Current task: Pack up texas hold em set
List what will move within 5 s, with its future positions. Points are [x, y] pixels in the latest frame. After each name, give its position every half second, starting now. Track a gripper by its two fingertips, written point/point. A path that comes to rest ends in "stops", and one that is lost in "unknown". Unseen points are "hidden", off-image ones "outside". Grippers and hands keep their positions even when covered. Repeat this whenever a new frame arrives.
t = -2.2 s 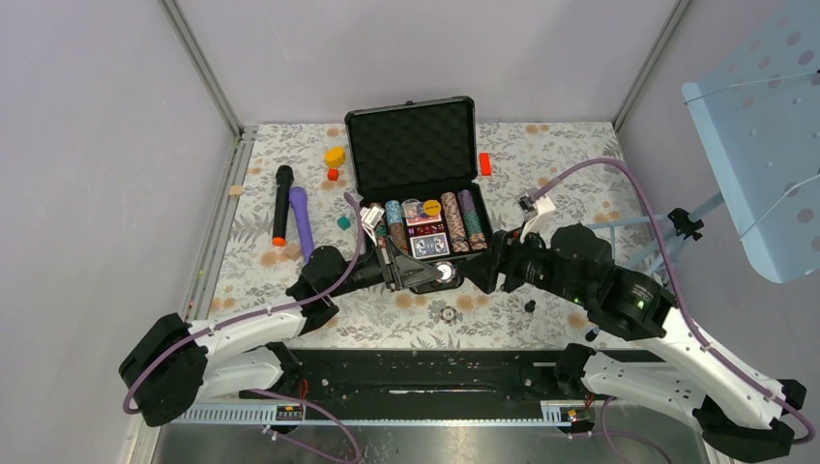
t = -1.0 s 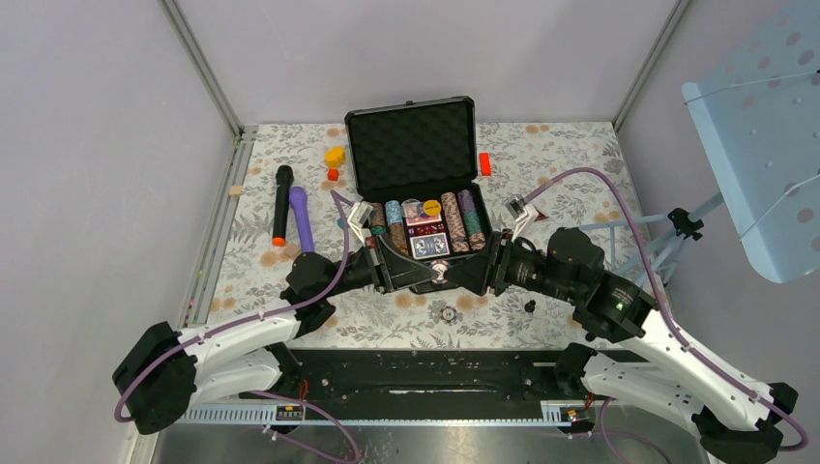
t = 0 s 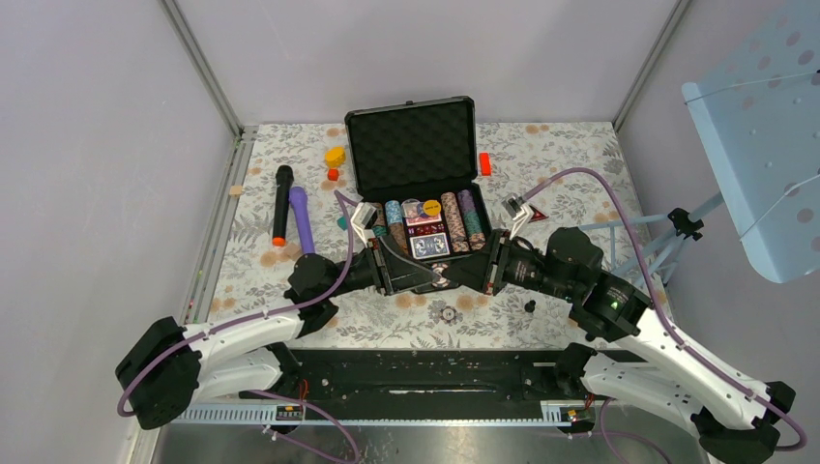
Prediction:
white-edged poker chip: [439, 273] [457, 263] [457, 258] hidden hidden hidden hidden hidden hidden hidden hidden
robot's left gripper: [442, 273]/[440, 275] [417, 254]/[417, 257] [353, 239]/[373, 238] [335, 248]/[360, 249] [323, 251]/[351, 252] stops
robot's right gripper: [443, 270]/[443, 270] [469, 258]/[469, 258] [458, 257]/[458, 257] [475, 233]/[475, 233] [468, 233]/[468, 233] [467, 237]/[467, 237] [480, 242]/[480, 242] stops

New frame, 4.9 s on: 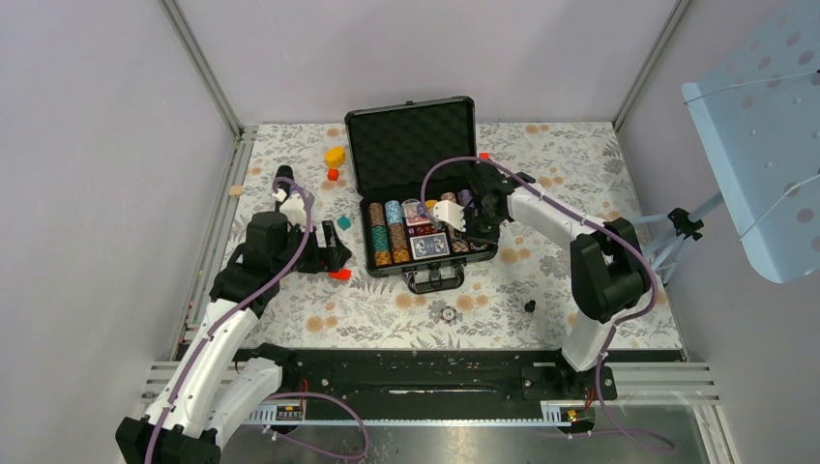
robot's right gripper: [478, 243]/[478, 243] [480, 244]/[480, 244] [481, 245]/[481, 243] [484, 245]/[483, 239] [483, 246]/[482, 234] [481, 235]/[481, 223] [467, 211]/[477, 199] [465, 219]/[490, 217] [458, 279]/[480, 280] [438, 308]/[459, 306] [437, 308]/[457, 305]

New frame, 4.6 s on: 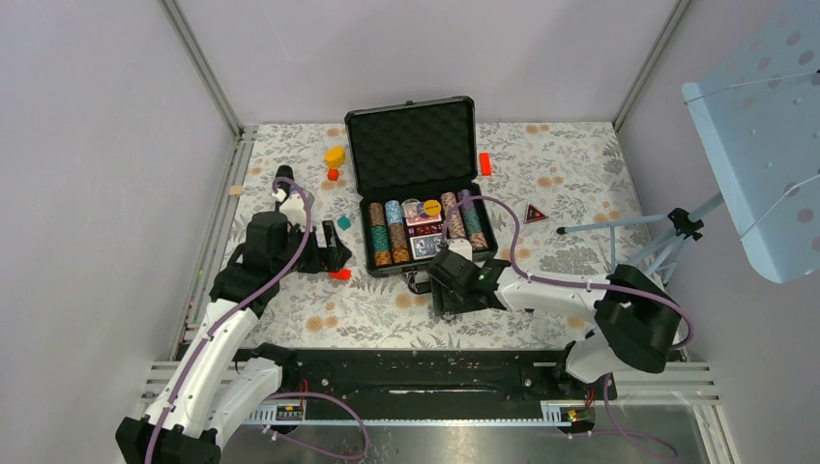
dark-rimmed poker chip: [447, 313] [447, 313] [451, 331] [459, 348] [473, 329] [473, 329] [472, 332] [469, 337] [468, 341] hidden hidden
robot's right gripper: [437, 308]/[459, 305] [438, 309]/[457, 305] [439, 314]/[453, 310] [440, 328]/[453, 324] [440, 327]/[456, 322] [467, 315]/[481, 313] [464, 320]/[476, 319] [458, 329]/[471, 328] [458, 331]/[471, 329] [453, 329]/[476, 320] [456, 348]/[476, 334]

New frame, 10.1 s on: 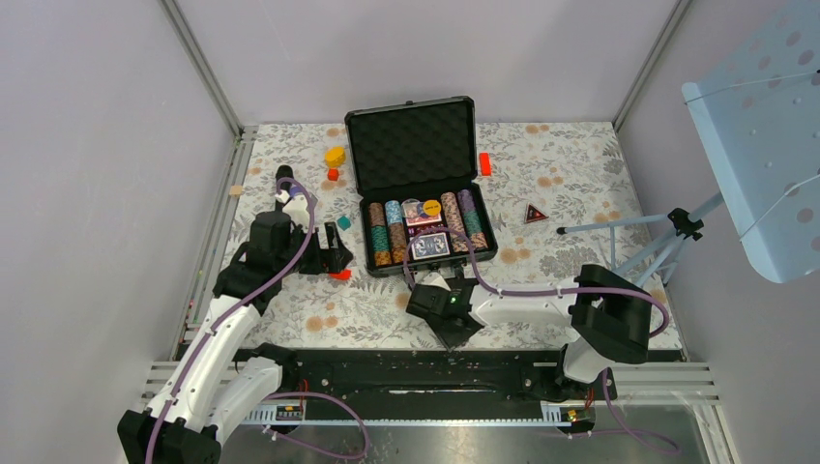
robot's right gripper: [453, 343]/[466, 333] [442, 334]/[464, 319] [440, 341]/[464, 321] [436, 344]/[460, 324] [441, 349]/[464, 330] [443, 351]/[467, 331] [452, 350]/[473, 326] [455, 352]/[473, 327] [458, 351]/[470, 332] [461, 350]/[470, 337] [453, 342]/[459, 336]

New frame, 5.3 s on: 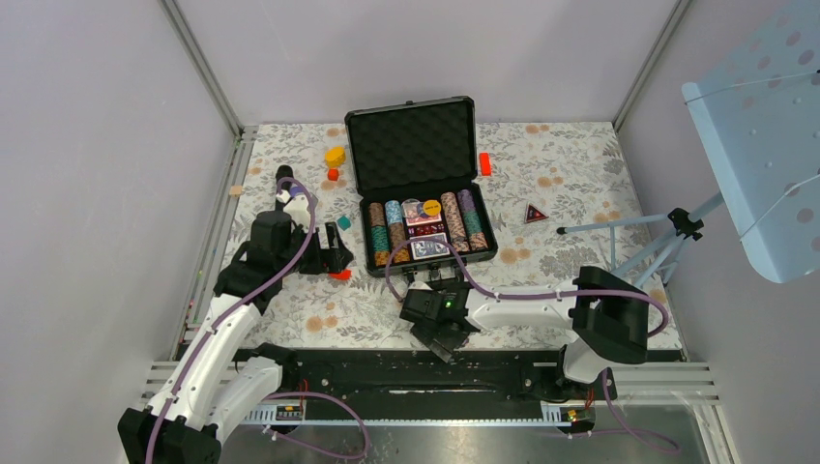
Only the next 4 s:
robot's right gripper: [447, 352]/[464, 329] [455, 351]/[467, 334] [458, 349]/[467, 337] [458, 318]/[458, 318] [448, 346]/[472, 323] [454, 349]/[465, 336] [454, 347]/[464, 337] [449, 322]/[465, 311] [452, 333]/[473, 324]

